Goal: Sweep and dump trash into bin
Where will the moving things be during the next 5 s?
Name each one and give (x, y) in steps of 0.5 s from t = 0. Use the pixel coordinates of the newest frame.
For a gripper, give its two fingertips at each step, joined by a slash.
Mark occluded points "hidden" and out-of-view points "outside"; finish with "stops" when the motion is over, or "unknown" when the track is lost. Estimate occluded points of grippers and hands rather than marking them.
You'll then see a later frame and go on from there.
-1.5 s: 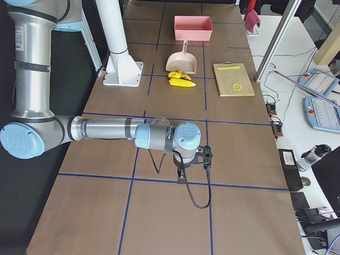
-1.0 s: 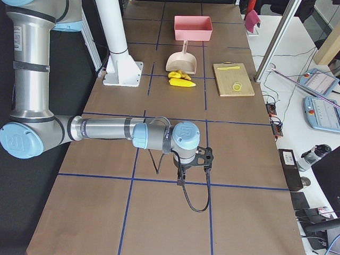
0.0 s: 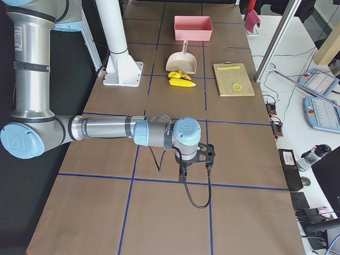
robot's left gripper: outside outside (205, 5)/(200, 9) (203, 15)/(196, 18) (201, 22)/(193, 25) (200, 23)/(192, 26) (199, 26)/(191, 28) (199, 26)/(191, 29) stops
robot's right gripper: (185, 158)/(183, 178) (188, 148)/(188, 167) (187, 141)/(188, 159) (185, 129)/(184, 145) (173, 124)/(171, 139) (166, 124)/(164, 137) (160, 128)/(159, 141) (158, 134)/(157, 143) (155, 135)/(155, 141) (155, 136)/(154, 140) (156, 129)/(156, 133)

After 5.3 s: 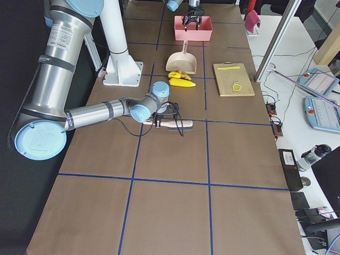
hand brush with dark bristles: (171, 125) (173, 119) (175, 116) (177, 113) (179, 111) (179, 110) (179, 109) (180, 105) (180, 101) (180, 96) (177, 91)
robot's left gripper: (196, 31)/(186, 32) (194, 36)/(183, 37) (191, 42)/(180, 42) (190, 46)/(179, 46) (190, 48)/(179, 48) (189, 50)/(178, 50) (188, 51)/(180, 50) (188, 49)/(185, 49) (187, 47)/(183, 47) (185, 48)/(181, 48) (183, 49)/(179, 49)
robot's right gripper: (157, 125)/(157, 128) (160, 118)/(160, 122) (163, 115)/(163, 118) (164, 112)/(164, 115) (166, 109)/(166, 113) (166, 109)/(166, 112) (166, 108)/(166, 111) (167, 107)/(167, 110) (169, 100)/(168, 104) (167, 95)/(167, 98) (164, 90)/(163, 94)

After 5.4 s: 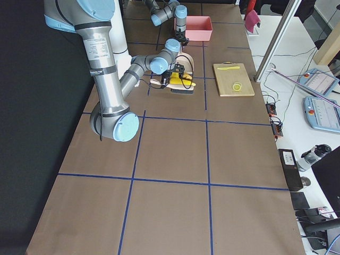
hand brush with dark bristles: (175, 87) (173, 86) (172, 86) (171, 84) (172, 82) (172, 78) (173, 73) (174, 69) (175, 67) (176, 66) (178, 65)
yellow toy corn cob: (182, 83) (182, 83) (182, 83) (182, 83) (182, 82) (182, 77) (182, 72) (182, 67) stops
yellow toy potato: (174, 75) (174, 75) (174, 75) (174, 75) (174, 75) (174, 71) (174, 66) (173, 62) stops
tan toy ginger root: (184, 75) (184, 75) (184, 75) (184, 75) (185, 75) (185, 71) (185, 67) (185, 63) stops
robot's right gripper: (162, 85)/(162, 88) (161, 86)/(161, 89) (159, 86)/(158, 88) (160, 83)/(159, 85) (160, 81)/(159, 84) (159, 80)/(159, 83) (160, 75)/(160, 77) (162, 67)/(162, 70) (162, 65)/(162, 68) (164, 63)/(164, 66) (167, 64)/(166, 66)

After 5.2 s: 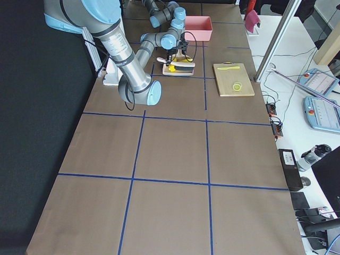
hand brush with dark bristles: (178, 65) (179, 61) (180, 58) (185, 61) (190, 68) (196, 74) (201, 85) (205, 96) (201, 106) (198, 115) (194, 125)
beige dustpan: (178, 63) (178, 63) (178, 62) (182, 56) (186, 43) (191, 29) (193, 18) (196, 8) (196, 6) (196, 4) (196, 3)
yellow toy corn cob: (180, 67) (179, 66) (178, 65) (180, 61) hidden hidden hidden (196, 7) (195, 6) (194, 4) (193, 3)
yellow toy potato: (172, 62) (171, 61) (171, 61) (173, 59) hidden hidden hidden (187, 7) (187, 6) (187, 4) (186, 3)
tan toy ginger root: (185, 61) (185, 62) (185, 63) (189, 55) (194, 43) (200, 30) (201, 19) (201, 8) (200, 6) (199, 4) (198, 2)
robot's left gripper: (181, 53)/(177, 53) (180, 54)/(176, 54) (180, 54)/(176, 53) (184, 49)/(180, 48) (186, 36)/(182, 36) (186, 22)/(182, 22) (187, 11)/(183, 11) (188, 2)/(184, 3) outside outside outside
robot's right gripper: (167, 63)/(167, 66) (167, 60)/(167, 63) (167, 57)/(167, 60) (172, 61)/(172, 63) (178, 66)/(177, 69) (182, 77)/(182, 80) (186, 89)/(187, 92) (190, 100)/(192, 103) (189, 112)/(190, 116) (182, 121)/(183, 125) (178, 124)/(178, 128)

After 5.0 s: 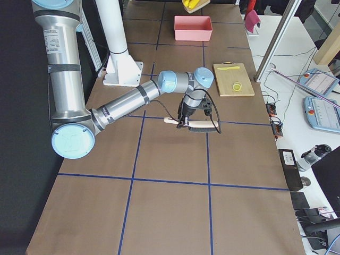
hand brush with dark bristles: (194, 125) (189, 128) (183, 132) (178, 135) (174, 136) (173, 137) stops
yellow toy corn cob: (193, 3) (192, 3) (191, 3) (190, 3) (189, 3) (189, 4) (189, 5) (189, 5) (189, 6) (189, 7) (188, 15)
yellow toy potato: (186, 3) (187, 2) (188, 2) (188, 7) (189, 28) hidden hidden hidden hidden hidden hidden
tan toy ginger root: (198, 2) (200, 12) (203, 22) (205, 29) stops
robot's right gripper: (178, 124)/(178, 128) (173, 128)/(173, 132) (168, 130)/(168, 134) (163, 132)/(162, 136) (159, 132)/(159, 136) (159, 135)/(158, 139) (158, 135)/(157, 138) (158, 133)/(156, 140) (160, 130)/(156, 142) stops

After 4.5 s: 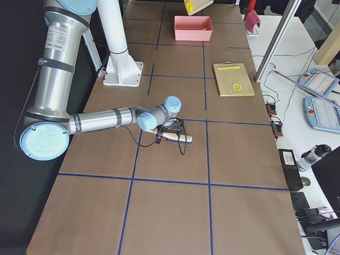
beige dustpan: (198, 3) (197, 2) (197, 2) (197, 2) (196, 4) (196, 6) (191, 13) (186, 22) (180, 31) (180, 40) (180, 50)
yellow toy corn cob: (190, 6) (188, 14) (186, 22) (184, 28) (184, 28) (183, 29) hidden hidden hidden hidden hidden
robot's left gripper: outside outside outside outside outside outside outside (184, 9)/(180, 10) (180, 23)/(176, 23) (183, 36)/(179, 36) (183, 45)/(180, 44)
robot's right gripper: (160, 129)/(156, 142) (160, 129)/(157, 142) (161, 125)/(158, 138) (174, 120)/(170, 134) (182, 121)/(179, 136) (184, 135)/(185, 151) (180, 152)/(184, 169) (182, 158)/(185, 176) stops

